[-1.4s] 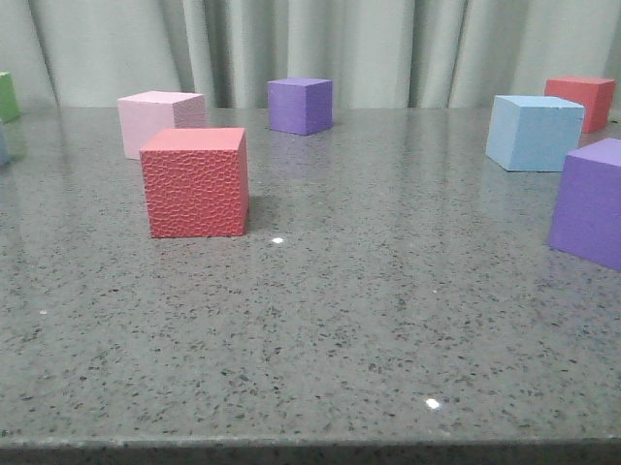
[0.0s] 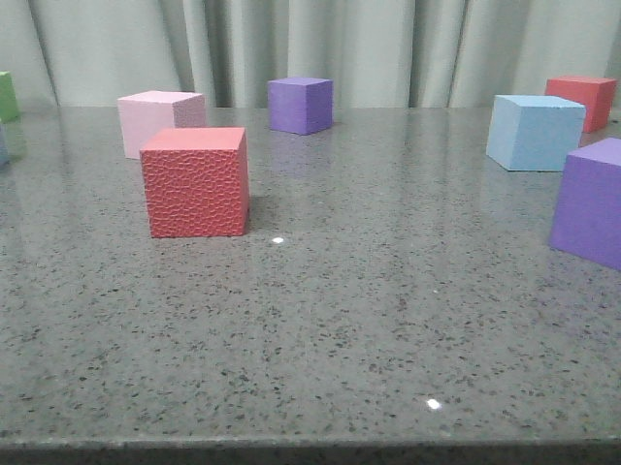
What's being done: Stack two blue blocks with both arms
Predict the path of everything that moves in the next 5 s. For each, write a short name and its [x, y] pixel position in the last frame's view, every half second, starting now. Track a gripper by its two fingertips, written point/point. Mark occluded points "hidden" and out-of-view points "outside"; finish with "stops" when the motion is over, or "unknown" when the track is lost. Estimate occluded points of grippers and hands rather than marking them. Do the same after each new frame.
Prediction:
light blue block: [536, 133] [536, 133] [536, 133] [536, 133] [536, 133] [536, 133] [536, 133] [536, 133] [539, 132] [497, 109] [443, 81]
robot's right gripper: outside outside outside outside outside outside [518, 73]/[586, 78] [501, 113]/[564, 119] [505, 129]/[556, 133] [503, 127]/[553, 132] [471, 84]/[521, 90]

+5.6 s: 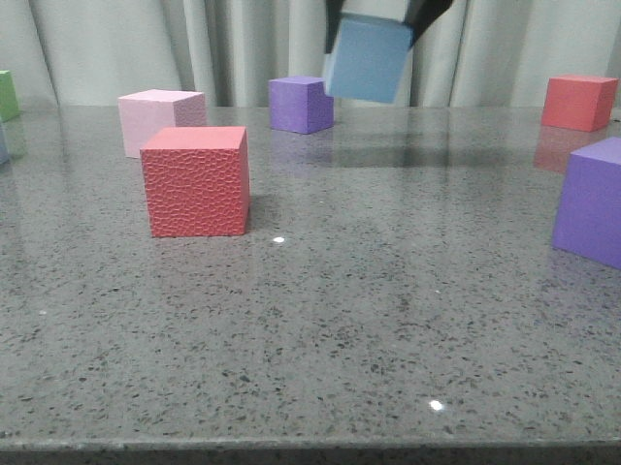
light blue block: [369, 58] [318, 110] [309, 114] [306, 124] [304, 132] stops
robot's right gripper: [331, 52]/[382, 64] [289, 106]/[338, 116] [281, 103]/[329, 115] [272, 100]/[336, 116] [280, 51]/[349, 68] outside outside outside/[579, 3] outside outside outside

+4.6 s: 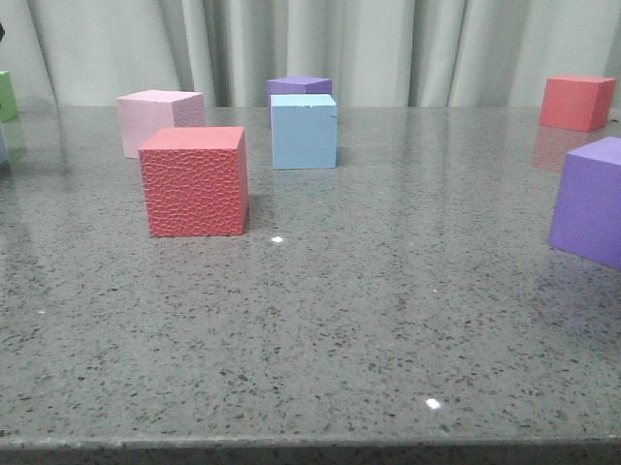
light blue block: [2, 142] [2, 139] [3, 136] [4, 134] [28, 97] [85, 9] [225, 4] [294, 47] [308, 57] [304, 58] [308, 63]
robot's left gripper: outside outside outside outside outside outside outside outside [271, 9]/outside [269, 9]/outside [256, 17]/outside

